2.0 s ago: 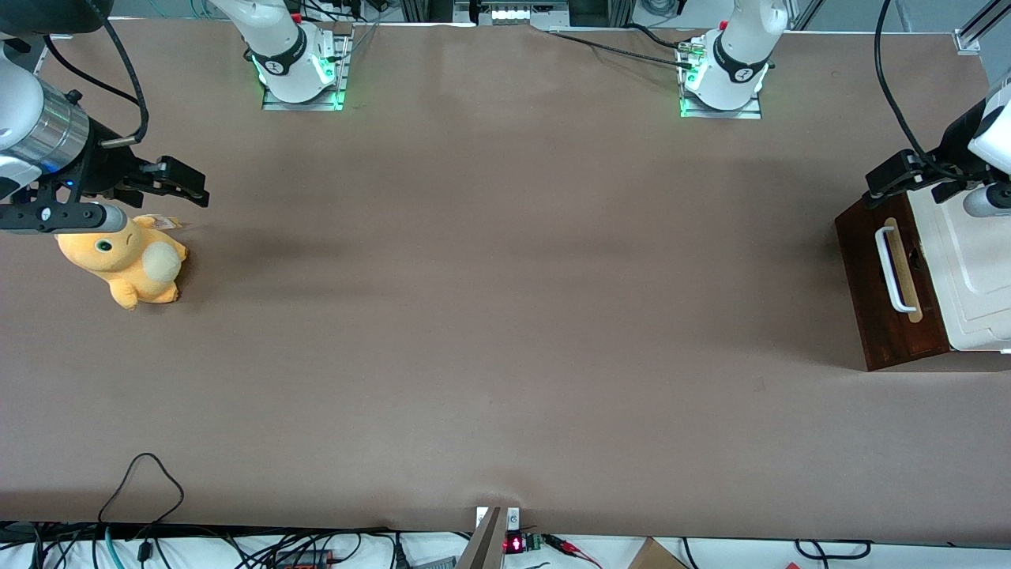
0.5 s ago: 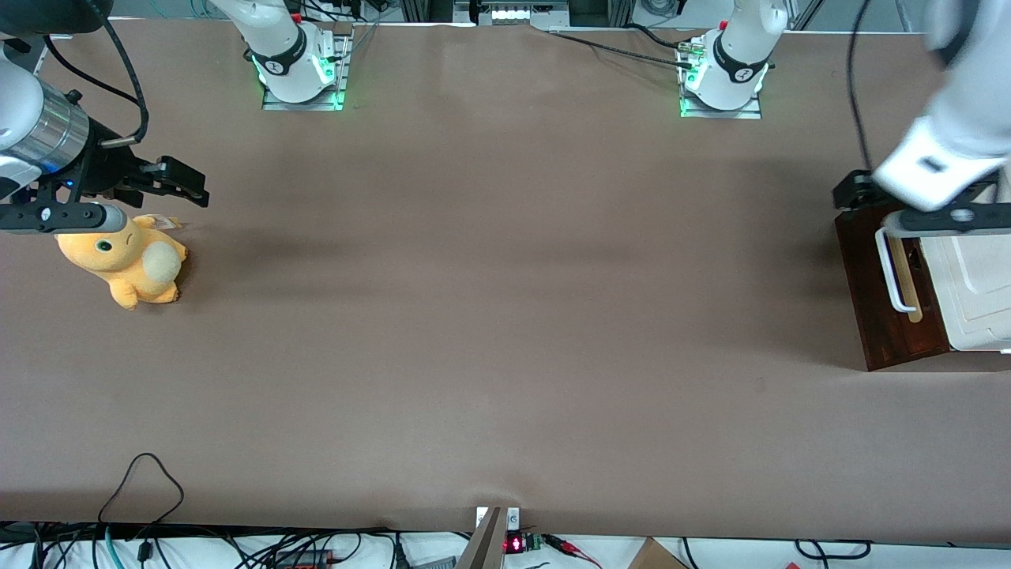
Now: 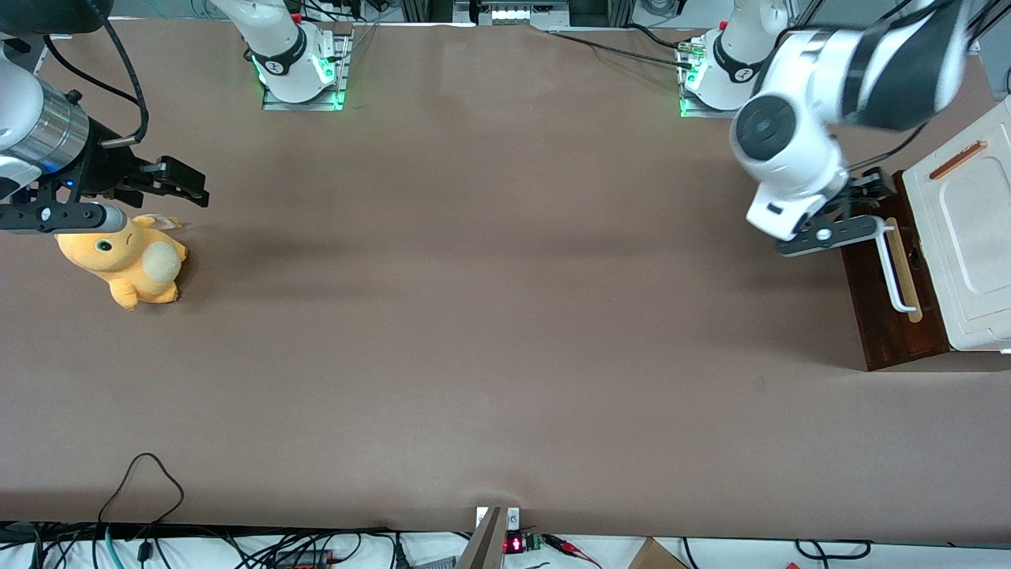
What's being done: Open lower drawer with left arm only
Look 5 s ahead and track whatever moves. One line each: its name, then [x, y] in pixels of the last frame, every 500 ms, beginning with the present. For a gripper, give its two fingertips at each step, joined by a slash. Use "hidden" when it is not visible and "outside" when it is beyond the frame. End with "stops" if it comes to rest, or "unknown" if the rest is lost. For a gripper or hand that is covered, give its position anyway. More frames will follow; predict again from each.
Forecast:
gripper: [811, 220]/[872, 202] [823, 223]/[872, 206] [844, 241]/[886, 231] [864, 247]/[904, 239] [875, 256]/[915, 247] [875, 270]/[911, 262] [876, 270]/[911, 262] [884, 268]/[913, 262] [892, 267]/[910, 262] [896, 266]/[904, 264] [891, 266]/[899, 264]

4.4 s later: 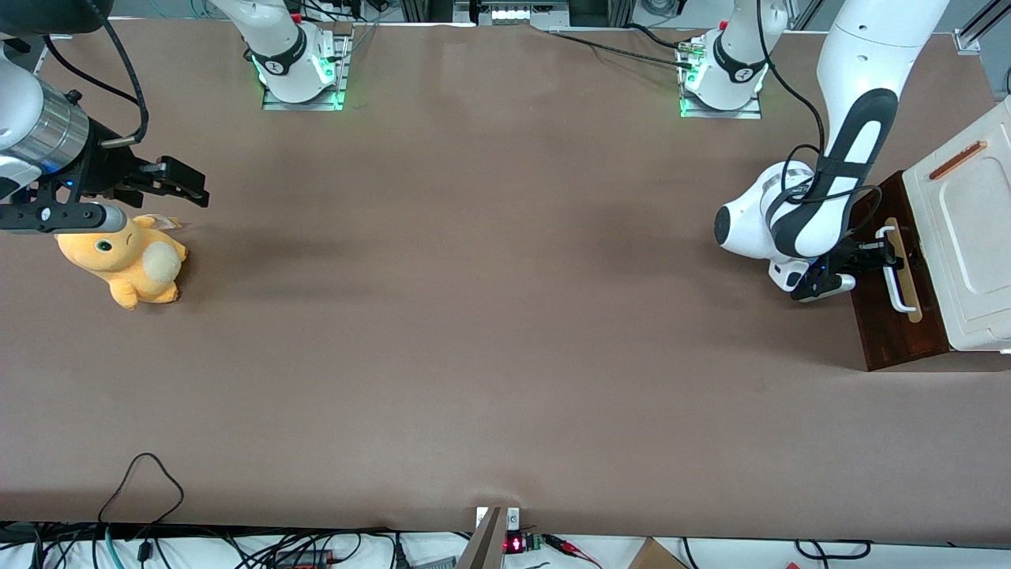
dark wooden lower drawer with white handle: [916, 270] [907, 269] [897, 268] [888, 267] [881, 267] [874, 267] stops
gripper: [896, 266]/[904, 264] [893, 266]/[901, 263] [860, 265]/[868, 262] [840, 257]/[848, 254] [823, 253]/[831, 249] [796, 245]/[828, 230] [769, 237]/[827, 216] [818, 200]/[887, 186] [877, 190]/[946, 187] [884, 190]/[954, 191] [886, 191]/[957, 192]

